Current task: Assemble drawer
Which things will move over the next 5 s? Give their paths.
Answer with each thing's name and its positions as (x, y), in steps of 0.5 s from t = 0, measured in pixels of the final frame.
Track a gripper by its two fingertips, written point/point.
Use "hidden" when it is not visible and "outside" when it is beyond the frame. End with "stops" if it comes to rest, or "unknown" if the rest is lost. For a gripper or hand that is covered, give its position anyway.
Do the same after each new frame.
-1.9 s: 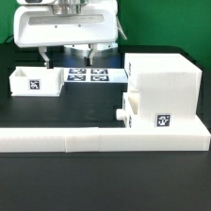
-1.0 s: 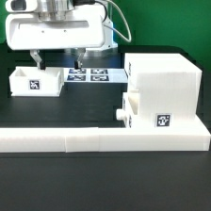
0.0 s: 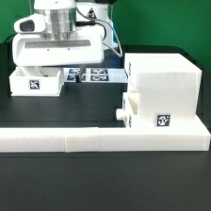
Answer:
white drawer with knob: (37, 81) (37, 82) (38, 82) (41, 78) (50, 70) (57, 70) (61, 73) (70, 76) (83, 79) (93, 83) (102, 90)
gripper: (47, 83)/(75, 82) (56, 83)/(66, 83) (60, 83)/(62, 83) (62, 80)/(63, 80) (72, 68)/(74, 68) (79, 69)/(81, 68) (77, 71)/(78, 71) (79, 74)/(81, 73) (76, 75)/(77, 74) (76, 80)/(76, 79) (85, 85)/(85, 84)

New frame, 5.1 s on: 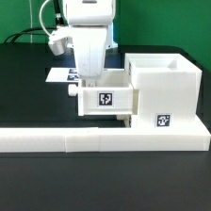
white drawer with knob: (104, 92) (106, 92) (108, 93) (111, 93) (115, 93) (117, 93) (118, 93) (118, 93) (118, 93) (118, 93) (123, 93)
gripper: (88, 87)/(88, 86) (89, 88)/(89, 88) (94, 88)/(94, 88) (95, 88)/(95, 87) (97, 88)/(97, 88) (102, 89)/(102, 88) (102, 90)/(101, 86) (104, 76)/(101, 66) (71, 67)/(68, 56) (63, 79)/(59, 66) (78, 93)/(74, 78)

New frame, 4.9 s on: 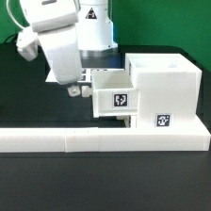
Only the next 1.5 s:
white drawer with knob: (118, 93) (141, 92) (156, 92) (156, 92)
gripper: (72, 91)/(68, 76) (104, 93)/(98, 77) (109, 95)/(105, 78) (71, 81)/(70, 65)

